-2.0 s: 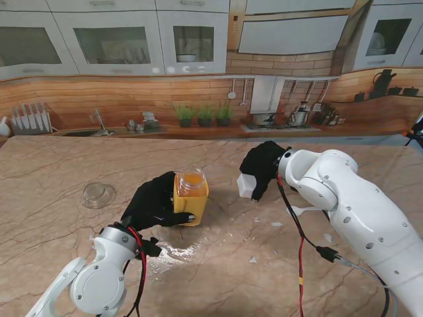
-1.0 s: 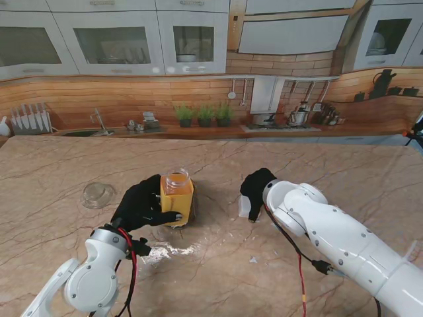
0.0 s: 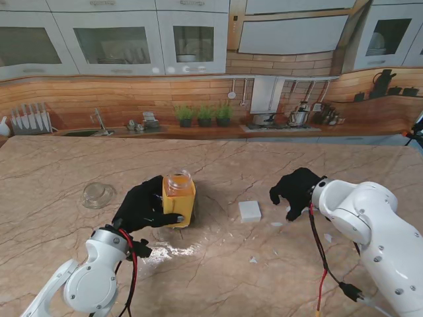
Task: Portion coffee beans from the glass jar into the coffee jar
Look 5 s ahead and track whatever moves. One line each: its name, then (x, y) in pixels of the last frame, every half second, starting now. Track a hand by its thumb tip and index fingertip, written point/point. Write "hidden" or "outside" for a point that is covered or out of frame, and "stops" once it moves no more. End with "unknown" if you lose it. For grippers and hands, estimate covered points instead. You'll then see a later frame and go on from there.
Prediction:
white plastic spoon: (308, 209) (308, 209) (308, 209) (308, 209) (308, 209) (308, 210) (309, 211) (310, 213) (313, 216) (315, 220) (314, 224)
right hand: (289, 220)/(276, 203) (317, 219)/(300, 203) (326, 219)/(313, 201) (320, 219)/(309, 204) (314, 217)/(306, 205) (311, 215)/(303, 206) (312, 217)/(304, 208) (313, 219)/(305, 210) (316, 223)/(307, 214) (318, 226)/(308, 216) (317, 230)/(307, 219)

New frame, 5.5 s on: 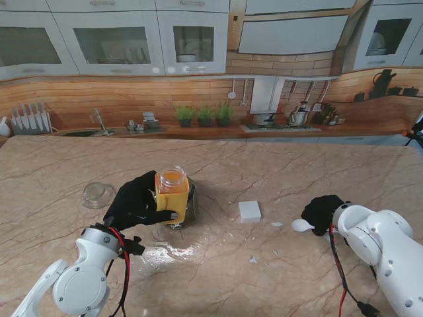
white plastic spoon: (314, 227) (309, 225) (305, 222) (306, 225) (306, 226) (305, 228) (304, 228) (303, 228) (303, 231) (304, 233) (309, 234)
right hand: (317, 234)/(306, 221) (306, 229)/(305, 221) (300, 227)/(301, 219) (302, 238)/(301, 224) (308, 240)/(301, 227) (308, 239)/(303, 228) (288, 226)/(306, 235) (297, 223)/(307, 236) (293, 226)/(308, 235) (294, 228)/(308, 235) (297, 236)/(302, 225)

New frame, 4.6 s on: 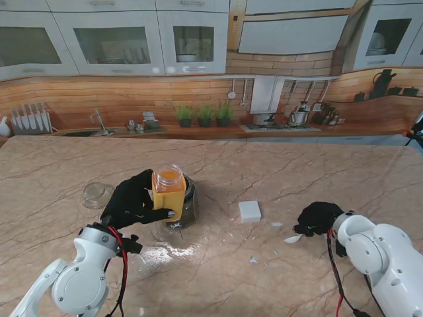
yellow-labelled clear coffee jar: (169, 193) (168, 193) (168, 193) (167, 193) (166, 192) (165, 192) (164, 192) (163, 191) (162, 191) (158, 188) (153, 184)
white plastic spoon: (305, 233) (307, 232) (300, 224) (296, 220) (294, 221) (294, 221) (292, 219) (282, 207) (272, 195) (252, 179) (225, 159)
left hand: (174, 213)/(156, 171) (174, 213)/(155, 171) (173, 213)/(155, 171) (173, 213)/(155, 171) (172, 212)/(154, 170) (171, 212)/(153, 170) (170, 212)/(152, 170) (169, 211)/(151, 169) (167, 210)/(149, 169) (164, 207)/(145, 167) (159, 203)/(139, 163)
right hand: (294, 228)/(308, 235) (295, 234)/(300, 224) (288, 225)/(296, 221) (285, 217)/(297, 221) (280, 214)/(297, 225) (283, 217)/(296, 225) (286, 218)/(294, 222) (275, 207)/(282, 207) (264, 196)/(271, 192) (245, 181)/(251, 175) (218, 161)/(224, 155)

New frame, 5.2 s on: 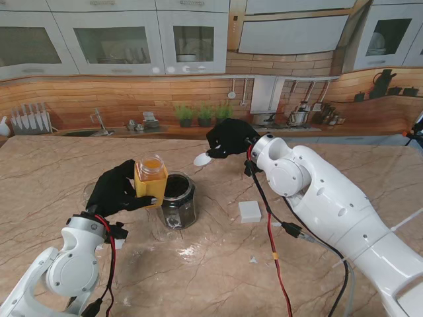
yellow-labelled clear coffee jar: (151, 182) (149, 184) (148, 185) (146, 187) (145, 188) (141, 189) (139, 190) (143, 191) (148, 192) (154, 200) (161, 210)
white plastic spoon: (214, 151) (198, 156) (188, 162) (184, 166) (180, 168) (177, 173) (175, 176) (179, 174) (186, 170) (192, 166) (195, 163)
left hand: (157, 201)/(137, 162) (155, 202)/(135, 164) (154, 203)/(134, 165) (153, 205)/(132, 167) (152, 206)/(131, 168) (148, 207)/(127, 170) (146, 208)/(125, 171) (150, 209)/(129, 172) (153, 209)/(135, 172) (158, 218)/(142, 180) (164, 228)/(150, 189)
right hand: (207, 153)/(213, 147) (191, 158)/(196, 150) (182, 164)/(184, 155) (178, 167)/(178, 158) (174, 171)/(172, 160) (170, 174)/(167, 163) (168, 175)/(166, 164) (172, 172)/(174, 163) (181, 169)/(185, 161) (188, 165)/(193, 157) (190, 162)/(195, 154)

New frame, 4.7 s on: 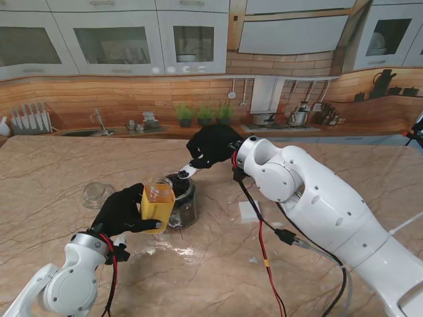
yellow-labelled clear coffee jar: (157, 206) (163, 210) (167, 211) (169, 211) (169, 211) (168, 209) (169, 210) (169, 211) (168, 210) (167, 209) (165, 205)
white plastic spoon: (195, 164) (194, 165) (191, 171) (191, 172) (184, 171) (177, 166) stops
left hand: (161, 225)/(145, 186) (165, 228)/(152, 189) (169, 227)/(156, 188) (171, 228)/(158, 189) (171, 228)/(158, 189) (171, 227)/(158, 188) (172, 227)/(159, 189) (172, 227)/(159, 190) (172, 226)/(158, 189) (171, 224)/(157, 188) (167, 221)/(154, 184)
right hand: (190, 164)/(195, 156) (189, 164)/(193, 156) (185, 172)/(188, 163) (186, 175)/(186, 166) (178, 176)/(177, 166) (172, 171)/(167, 160) stops

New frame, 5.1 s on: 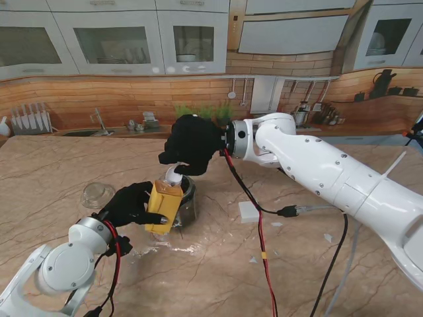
yellow-labelled clear coffee jar: (164, 204) (165, 205) (164, 205) (164, 205) (158, 205) (157, 206) (158, 208) (156, 207) (152, 208) (148, 210) (148, 212)
white plastic spoon: (179, 165) (176, 168) (180, 162) (183, 155) (188, 155) (191, 161) (188, 162) (183, 164) (180, 167) stops
left hand: (167, 220)/(153, 184) (167, 221)/(154, 185) (167, 222)/(154, 185) (167, 222)/(153, 185) (161, 222)/(147, 184) (160, 223)/(145, 185) (161, 225)/(145, 187) (160, 225)/(143, 186) (157, 226)/(139, 188) (153, 227)/(135, 190) (153, 230)/(135, 192)
right hand: (174, 170)/(165, 162) (172, 173)/(161, 166) (175, 167)/(164, 158) (178, 160)/(168, 150) (182, 159)/(177, 149) (185, 167)/(182, 157) (183, 168)/(180, 158) (179, 170)/(174, 160) (176, 172)/(170, 163) stops

